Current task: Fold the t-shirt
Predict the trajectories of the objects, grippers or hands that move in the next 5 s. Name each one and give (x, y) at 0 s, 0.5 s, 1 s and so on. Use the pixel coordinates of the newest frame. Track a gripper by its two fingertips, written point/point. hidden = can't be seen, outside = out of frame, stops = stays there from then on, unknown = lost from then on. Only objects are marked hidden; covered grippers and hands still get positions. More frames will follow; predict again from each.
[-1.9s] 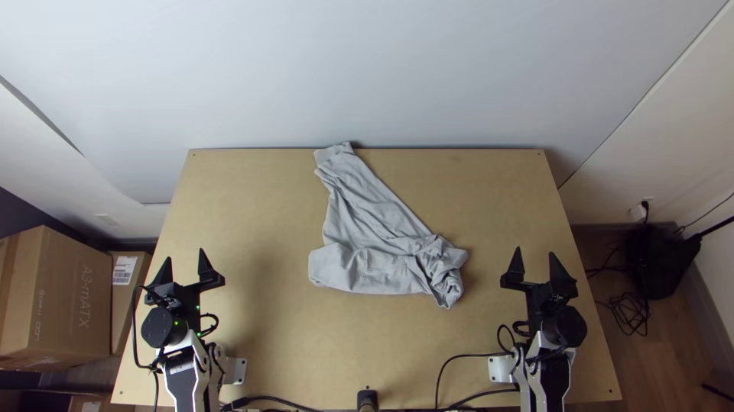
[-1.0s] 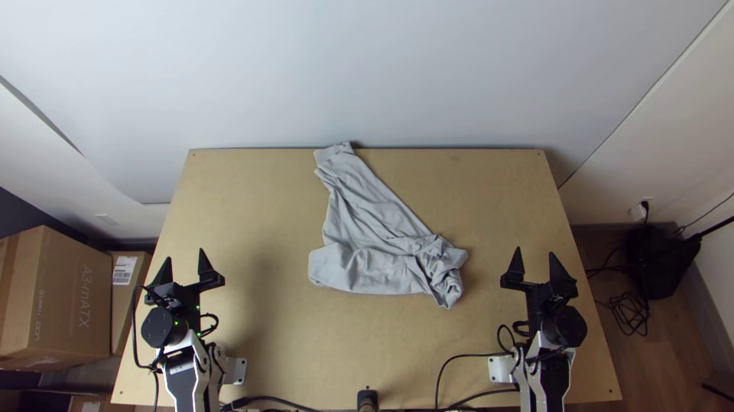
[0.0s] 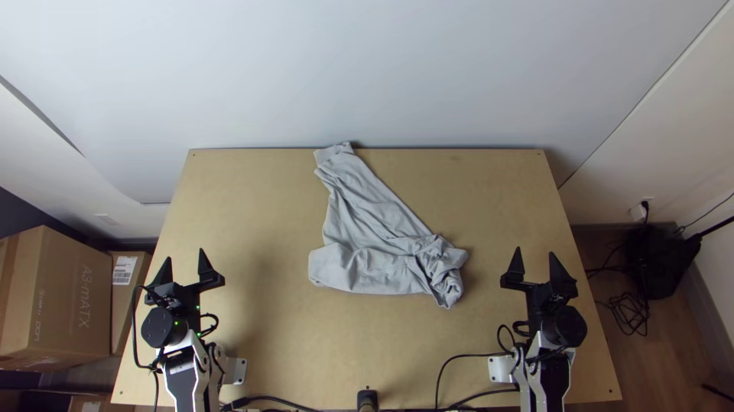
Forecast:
robot's left gripper: (172, 256)/(208, 248) (172, 256)/(208, 248) (172, 256)/(208, 248) (172, 256)/(208, 248) (172, 256)/(208, 248) (172, 256)/(208, 248) (172, 256)/(209, 249) (170, 239)/(209, 236) (208, 209)/(244, 212) (268, 189)/(299, 188) (297, 181)/(324, 178)
robot's right gripper: (517, 246)/(552, 252) (517, 246)/(552, 252) (517, 246)/(552, 252) (517, 246)/(552, 252) (511, 246)/(545, 251) (505, 246)/(537, 249) (508, 234)/(542, 240) (494, 226)/(521, 237) (482, 232)/(505, 251) (484, 248)/(507, 271) (496, 249)/(517, 273)

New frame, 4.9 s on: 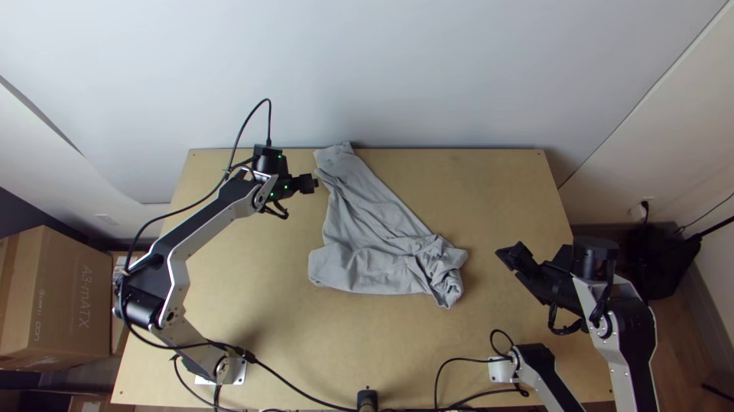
light grey t-shirt: (380, 237) (380, 237) (380, 237) (379, 236) (376, 235) (367, 230) (367, 230) (367, 230) (371, 220) (378, 183) (389, 167)
robot's left gripper: (292, 185)/(320, 182) (313, 170)/(340, 167) (315, 166)/(340, 161) (317, 167)/(341, 162) (300, 154)/(325, 147) (280, 138)/(307, 129) (280, 137)/(307, 129) (277, 135)/(305, 128) (264, 128)/(294, 119) (215, 95)/(248, 83) (120, 64)/(160, 45)
robot's right gripper: (495, 249)/(516, 273) (498, 250)/(519, 275) (497, 252)/(519, 277) (498, 251)/(519, 276) (493, 260)/(514, 285) (465, 262)/(487, 286) (445, 228)/(466, 250) (421, 221)/(443, 239) (434, 184)/(457, 204) (479, 115)/(503, 138) (533, 37)/(570, 47)

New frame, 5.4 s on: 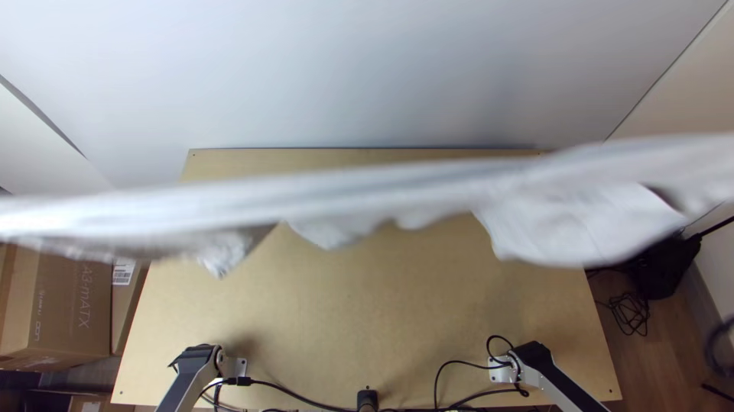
light grey t-shirt: (407, 207) (407, 315) (389, 292) (371, 270) (361, 251) (362, 244) stops
robot's left gripper: outside outside/(38, 211) (194, 189)/(226, 182) (246, 182)/(271, 174) (260, 149)/(283, 142) (254, 129)/(277, 119) (197, 138)/(225, 127) (183, 202)/(213, 192) (183, 212)/(213, 202) (183, 210)/(213, 201) (198, 227)/(229, 228)
robot's right gripper: outside outside (486, 162)/(511, 168) (460, 152)/(480, 166) (457, 127)/(477, 141) (494, 112)/(514, 130) (507, 192)/(530, 215) (454, 291)/(484, 308) (434, 322)/(465, 333) (423, 331)/(454, 338) (421, 332)/(451, 335)

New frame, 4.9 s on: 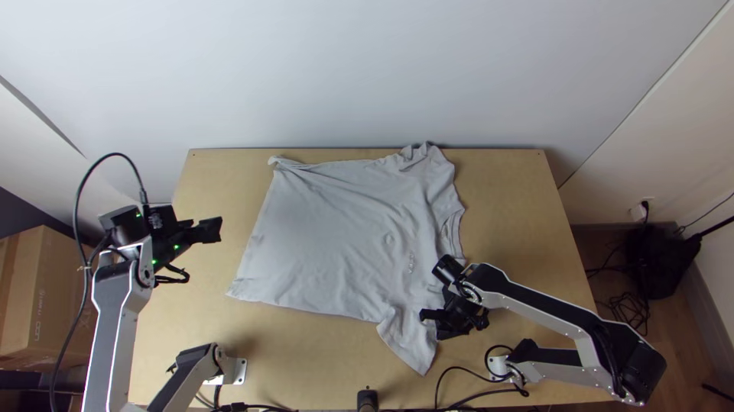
light grey t-shirt: (362, 244) (362, 244) (362, 243) (363, 238) (366, 224) (359, 185) (350, 141) (339, 105) (371, 193) (384, 273) (365, 309)
robot's left gripper: (193, 221)/(225, 219) (212, 264)/(237, 276) (218, 282)/(237, 300) (227, 285)/(245, 303) (222, 262)/(245, 273) (205, 213)/(236, 212) (172, 138)/(211, 132) (102, 56)/(151, 45) outside (10, 164)/(63, 158) (214, 217)/(246, 217)
robot's right gripper: (421, 334)/(453, 337) (418, 321)/(448, 324) (421, 313)/(451, 317) (425, 302)/(454, 309) (443, 276)/(469, 286) (473, 221)/(500, 229) (497, 125)/(526, 137) (544, 1)/(577, 18) outside (682, 97)/(699, 92) (467, 189)/(491, 194)

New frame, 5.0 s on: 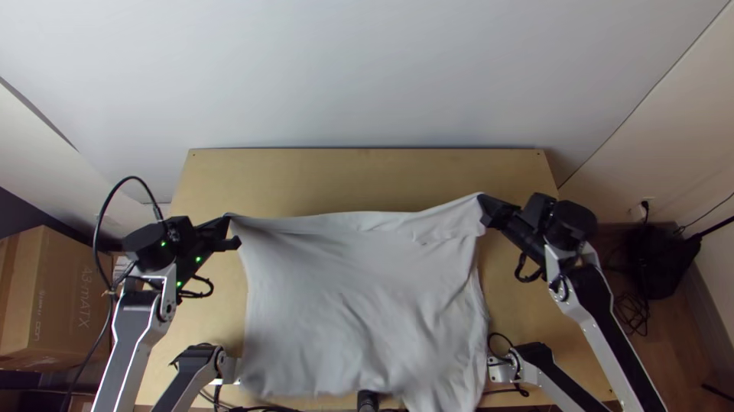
light grey t-shirt: (365, 309) (362, 289) (360, 268) (360, 244) (360, 242) (360, 251) (360, 256) stops
robot's left gripper: (214, 217)/(246, 217) (233, 202)/(261, 200) (236, 169)/(261, 164) (245, 154)/(269, 149) (245, 155)/(268, 149) (243, 175)/(266, 168) (242, 190)/(265, 183) (244, 202)/(267, 196) (239, 203)/(263, 196) (226, 209)/(253, 205) (224, 214)/(252, 211)
robot's right gripper: (467, 189)/(491, 194) (450, 169)/(473, 177) (446, 148)/(467, 159) (451, 138)/(472, 150) (452, 144)/(473, 158) (449, 166)/(472, 179) (449, 189)/(472, 202) (449, 209)/(473, 222) (458, 227)/(483, 240) (446, 299)/(477, 312) (438, 333)/(470, 343)

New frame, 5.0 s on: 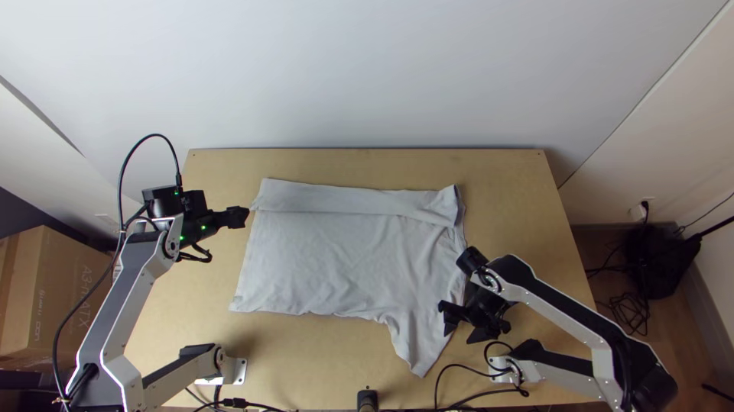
light grey t-shirt: (360, 259) (360, 259) (360, 259) (360, 258) (360, 257) (359, 250) (360, 239) (360, 227) (359, 218) stops
robot's left gripper: (224, 214)/(252, 211) (225, 224)/(254, 223) (218, 280)/(241, 300) (223, 294)/(240, 317) (227, 296)/(244, 317) (222, 288)/(240, 307) (226, 240)/(249, 256) (243, 212)/(243, 212) (252, 185)/(252, 185) (247, 183)/(269, 187) (237, 204)/(256, 203)
robot's right gripper: (438, 333)/(470, 343) (425, 336)/(457, 341) (424, 328)/(454, 331) (424, 324)/(454, 328) (427, 315)/(457, 321) (447, 308)/(478, 313) (448, 273)/(478, 280) (445, 222)/(473, 232) (441, 195)/(467, 205) (453, 181)/(479, 192) (491, 170)/(506, 192)

